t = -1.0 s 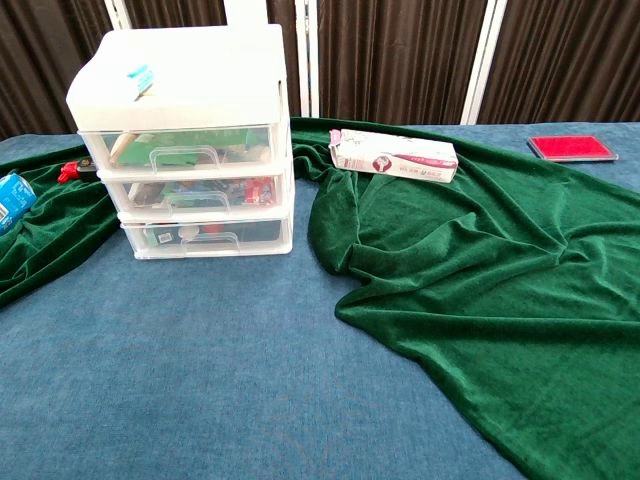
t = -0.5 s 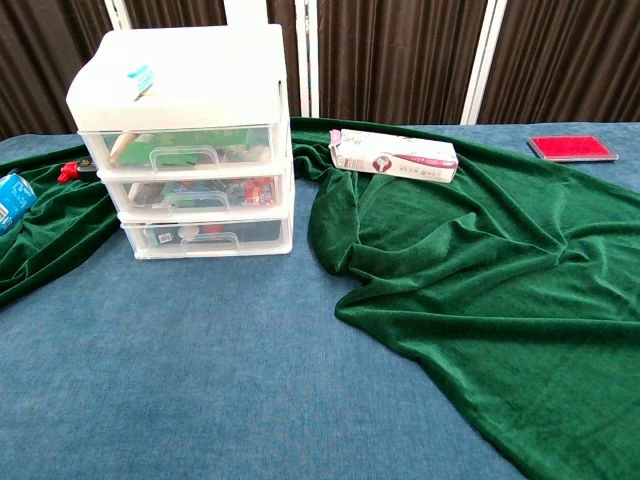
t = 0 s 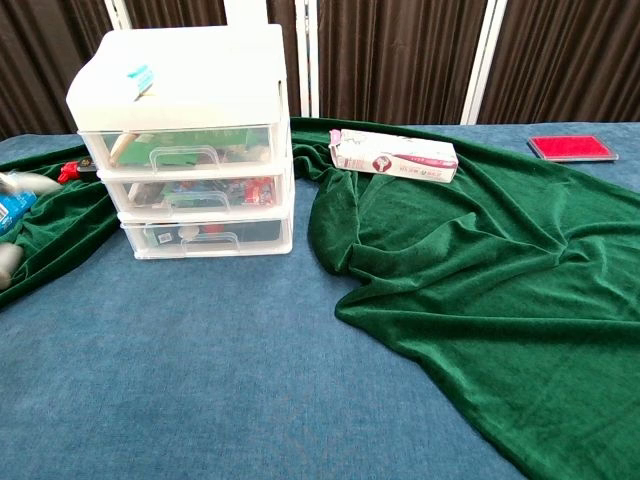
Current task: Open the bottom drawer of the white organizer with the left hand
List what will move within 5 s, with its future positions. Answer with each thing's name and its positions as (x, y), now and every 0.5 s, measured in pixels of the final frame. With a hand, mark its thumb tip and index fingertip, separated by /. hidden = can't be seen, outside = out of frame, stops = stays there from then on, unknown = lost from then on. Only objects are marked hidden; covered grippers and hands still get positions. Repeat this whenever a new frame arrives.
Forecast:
left robot hand: (16, 248)/(60, 187) (154, 269)/(183, 231) (194, 276)/(210, 243) (211, 275)/(223, 245) (218, 274)/(230, 247) (225, 272)/(241, 246) (221, 282)/(240, 255) (215, 284)/(237, 256) (204, 295)/(235, 267) (190, 283)/(226, 251) (176, 261)/(212, 227)

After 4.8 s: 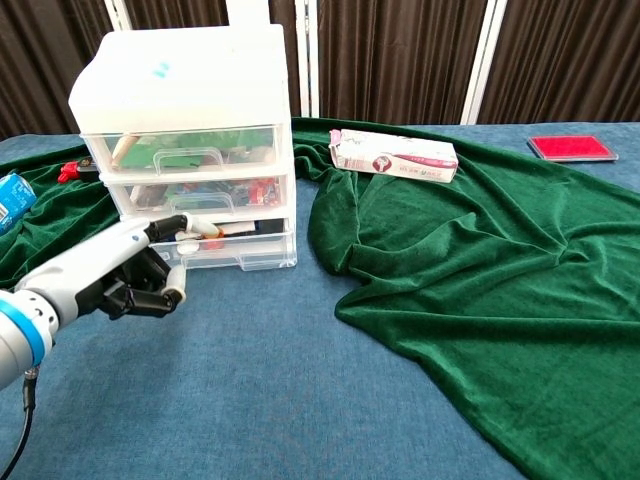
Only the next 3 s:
clear plastic drawer with markers: (212, 230) (212, 230) (212, 236) (211, 252) (210, 266) (209, 272) (208, 274)
left robot hand: (180, 267)/(219, 232) (169, 251)/(201, 220) (166, 261)/(199, 248) (163, 272)/(196, 275) (161, 284)/(193, 293) (159, 294)/(192, 301) (159, 297)/(188, 260)

